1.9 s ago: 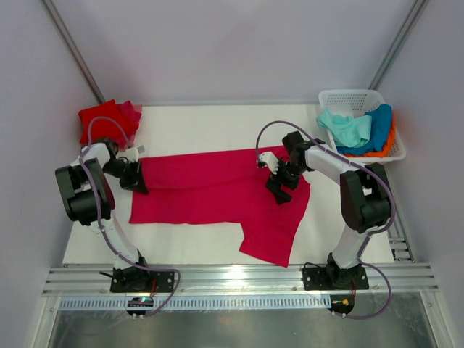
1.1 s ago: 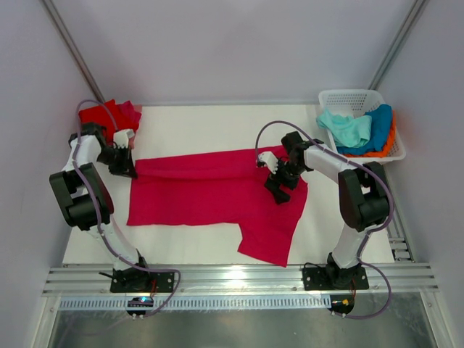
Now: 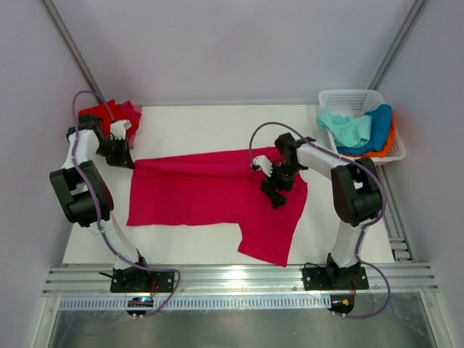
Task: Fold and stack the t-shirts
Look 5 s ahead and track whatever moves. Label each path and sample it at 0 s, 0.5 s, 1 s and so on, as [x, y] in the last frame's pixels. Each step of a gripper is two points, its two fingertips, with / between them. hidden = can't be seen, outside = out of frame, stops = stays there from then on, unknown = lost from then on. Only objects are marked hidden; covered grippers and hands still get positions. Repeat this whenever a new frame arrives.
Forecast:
crimson t-shirt: [228, 196] [227, 196] [227, 195] [228, 194] [228, 194] [228, 194] [228, 194] [228, 194] [226, 192] [223, 187] [223, 183]
robot's left gripper: [134, 167]/[134, 167] [129, 161]/[129, 161] [125, 161]/[125, 161] [130, 159]/[130, 159] [131, 161]/[131, 161] [132, 161]/[132, 161] [132, 163]/[133, 163] [133, 164]/[133, 164] [134, 164]/[134, 164] [127, 131]/[127, 131] [137, 129]/[137, 129]
robot's right gripper: [274, 207]/[279, 191] [274, 207]/[279, 191] [273, 206]/[279, 190] [265, 183]/[275, 166] [242, 186]/[249, 165] [256, 185]/[265, 165] [260, 182]/[270, 162] [262, 183]/[271, 163] [268, 173]/[268, 173] [275, 124]/[275, 124] [277, 131]/[277, 131]

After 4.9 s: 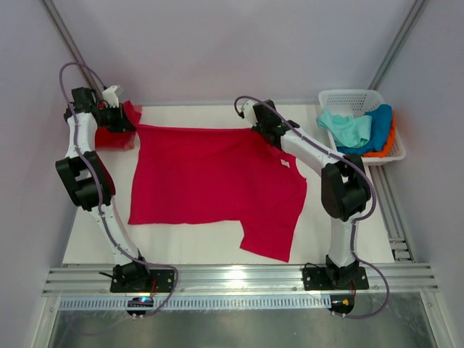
robot's left gripper: [135, 129]/[135, 129] [135, 126]/[135, 126] [120, 115]/[120, 115] [134, 118]/[150, 119] [163, 135]/[175, 135] [141, 129]/[162, 132] [147, 123]/[163, 125] [156, 136]/[170, 137] [163, 136]/[177, 137] [165, 132]/[178, 134] [170, 131]/[170, 131]
robot's right gripper: [276, 128]/[276, 128] [279, 135]/[279, 135] [278, 137]/[278, 137] [277, 141]/[277, 141] [271, 142]/[271, 142] [267, 139]/[267, 139] [269, 138]/[269, 138] [269, 144]/[269, 144] [269, 150]/[269, 150] stops

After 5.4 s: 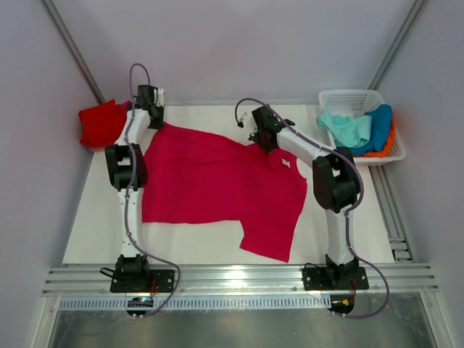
crimson t-shirt: [224, 186] [202, 170] [206, 169] [214, 169] [216, 167] [218, 164] [222, 143] [227, 123] [229, 143] [225, 169] [223, 170]
robot's left gripper: [160, 128]/[160, 128] [122, 102]/[122, 102] [129, 110]/[129, 110] [133, 112]/[133, 112] [137, 109]/[137, 109] [143, 114]/[143, 114] [134, 87]/[134, 87] [111, 72]/[111, 72] [97, 112]/[97, 112] [112, 114]/[112, 114] [137, 122]/[137, 122]
robot's right gripper: [269, 146]/[269, 146] [265, 137]/[265, 137] [268, 137]/[268, 137] [276, 115]/[276, 115] [281, 114]/[281, 114] [283, 117]/[283, 117] [289, 84]/[289, 84] [328, 72]/[328, 72] [363, 97]/[363, 97] [332, 91]/[332, 91] [286, 122]/[286, 122]

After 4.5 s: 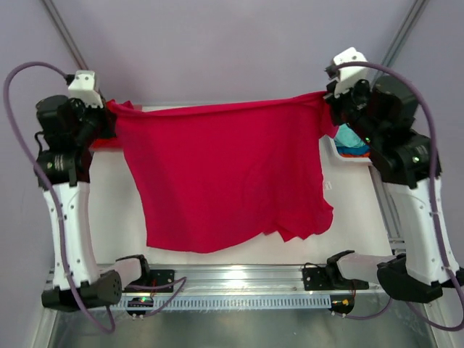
crimson t-shirt: [225, 170] [223, 169] [221, 168] [220, 173] [219, 181] [220, 183] stops
robot's left gripper: [115, 115]/[115, 115] [139, 123]/[139, 123] [151, 120]/[151, 120] [145, 120]/[145, 120] [144, 126]/[144, 126] [145, 137]/[145, 137] [145, 137]/[145, 137] [145, 143]/[145, 143] [143, 160]/[162, 161] [149, 149]/[165, 148] [141, 164]/[155, 158]
robot's right gripper: [326, 93]/[326, 93] [284, 122]/[284, 122] [275, 113]/[275, 113] [280, 130]/[280, 130] [280, 157]/[280, 157] [278, 176]/[280, 174] [267, 164]/[280, 149] [264, 163]/[278, 150] [265, 167]/[279, 154] [267, 172]/[281, 159] [274, 180]/[287, 166]

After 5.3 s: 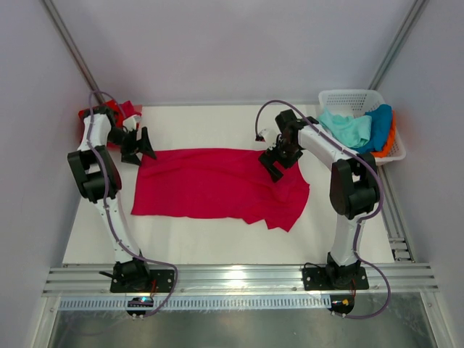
crimson t-shirt: [222, 185] [222, 185] [222, 185] [221, 185] [217, 184] [214, 183] [212, 183] [213, 182] [214, 181] [225, 180] [236, 177]
robot's left gripper: [143, 164]/[156, 158] [145, 163]/[156, 158] [148, 159]/[151, 158] [149, 158]/[151, 158] [147, 153]/[147, 153] [133, 146]/[133, 146] [128, 154]/[145, 148] [130, 155]/[146, 148] [139, 154]/[153, 148] [158, 155]/[173, 151] [154, 156]/[166, 154]
robot's right gripper: [274, 181]/[287, 167] [274, 181]/[287, 167] [276, 181]/[289, 166] [276, 182]/[289, 167] [282, 188]/[295, 173] [285, 190]/[299, 176] [284, 185]/[297, 170] [272, 162]/[286, 148] [269, 156]/[283, 143] [283, 157]/[299, 143] [294, 155]/[311, 141]

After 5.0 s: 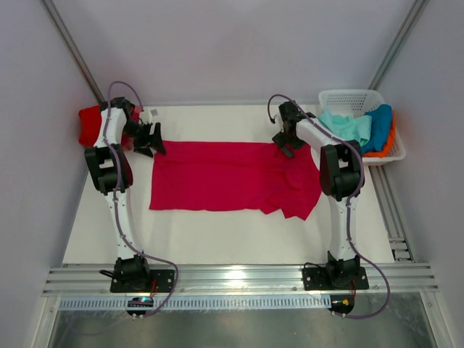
robot's left gripper: [154, 156]/[166, 154] [161, 155]/[162, 155] [157, 150]/[157, 150] [166, 164]/[166, 164] [157, 168]/[157, 168] [152, 156]/[163, 167] [165, 153]/[177, 158] [161, 152]/[173, 155] [158, 154]/[172, 157] [159, 158]/[173, 160] [163, 162]/[172, 162]

